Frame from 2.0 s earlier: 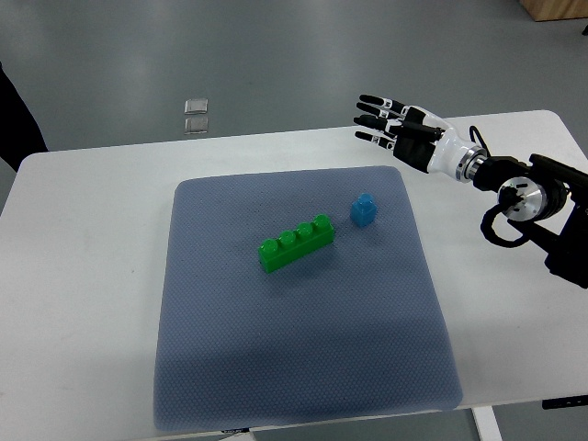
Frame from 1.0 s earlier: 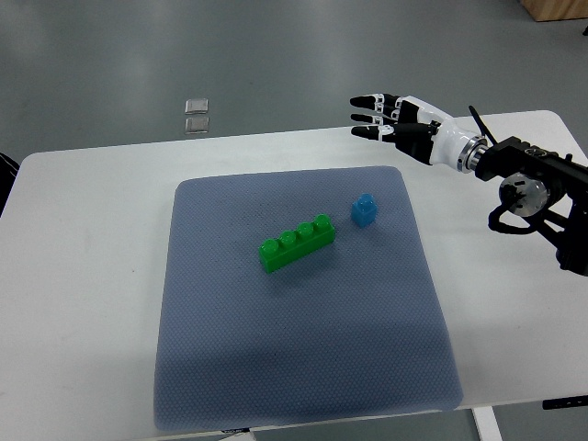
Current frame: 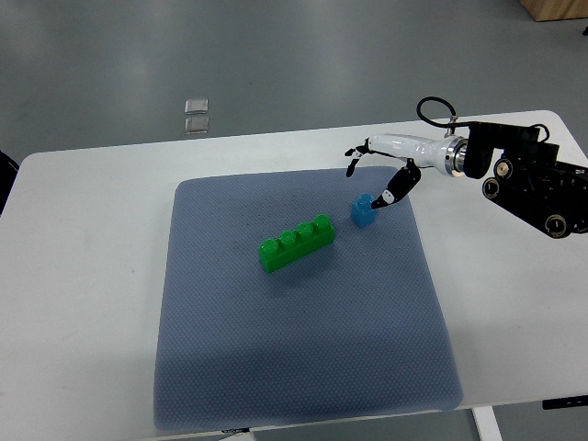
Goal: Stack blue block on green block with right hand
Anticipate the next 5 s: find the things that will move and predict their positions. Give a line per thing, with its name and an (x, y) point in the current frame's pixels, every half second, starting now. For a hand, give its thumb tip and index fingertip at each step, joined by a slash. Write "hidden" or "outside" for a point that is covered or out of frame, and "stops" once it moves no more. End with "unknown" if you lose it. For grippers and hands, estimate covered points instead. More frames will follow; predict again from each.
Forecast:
small blue block: (364, 210) (364, 210) (364, 210) (363, 210) (363, 210) (362, 208) (360, 206) (330, 187) (306, 207) (312, 217) (312, 215)
right robot hand: (372, 206)/(347, 176) (371, 218)/(345, 191) (371, 221)/(346, 198) (371, 218)/(349, 199) (370, 215)/(351, 201) (368, 212)/(350, 200) (366, 209)/(348, 198) (337, 192)/(316, 180) (314, 213)/(291, 202) (320, 221)/(298, 212) (320, 221)/(298, 212)

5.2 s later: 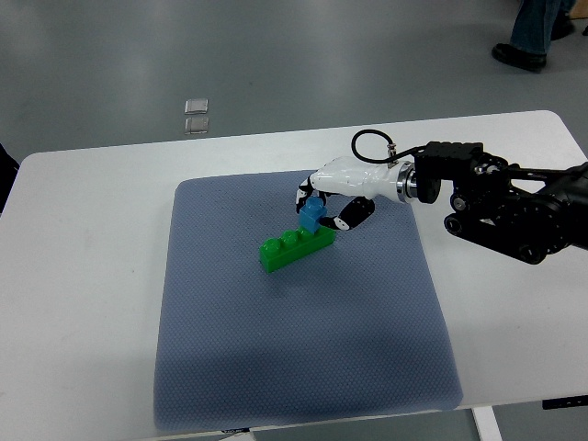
small blue block: (312, 215) (310, 217) (309, 219) (310, 223) stops
right robot hand: (320, 220)/(298, 211) (317, 224)/(296, 214) (315, 226)/(293, 218) (316, 231)/(294, 222) (316, 233)/(294, 225) (315, 236)/(294, 228) (319, 241)/(292, 227) (324, 247)/(289, 224) (326, 241)/(291, 218) (319, 219)/(291, 188) (325, 177)/(318, 141)

